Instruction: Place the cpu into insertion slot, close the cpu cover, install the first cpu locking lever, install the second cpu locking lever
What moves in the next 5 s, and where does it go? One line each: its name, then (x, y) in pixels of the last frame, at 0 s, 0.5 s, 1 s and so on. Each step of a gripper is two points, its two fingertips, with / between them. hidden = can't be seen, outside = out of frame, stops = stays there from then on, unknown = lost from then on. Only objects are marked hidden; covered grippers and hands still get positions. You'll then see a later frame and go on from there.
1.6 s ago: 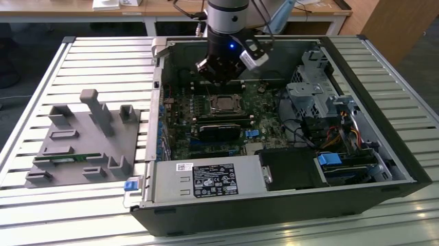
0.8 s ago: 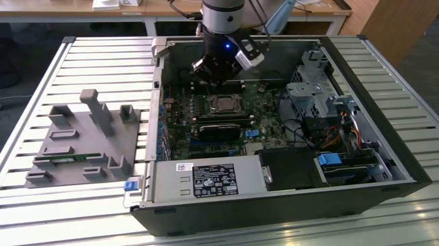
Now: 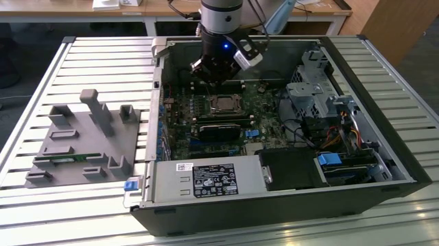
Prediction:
gripper: (217, 96)/(217, 96) (217, 96)/(216, 96) (216, 96)/(216, 96) (214, 96)/(214, 96) (212, 96)/(211, 97) (210, 97)/(210, 97) (210, 97)/(210, 97) (209, 97)/(209, 97) (209, 97)/(208, 97) stops

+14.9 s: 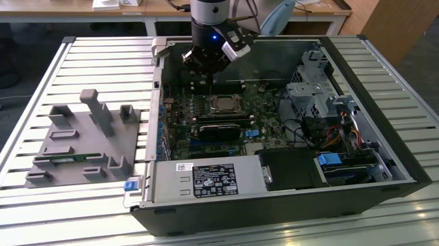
metal CPU locking lever: (211, 87) (213, 87) (217, 88) (222, 90) stops

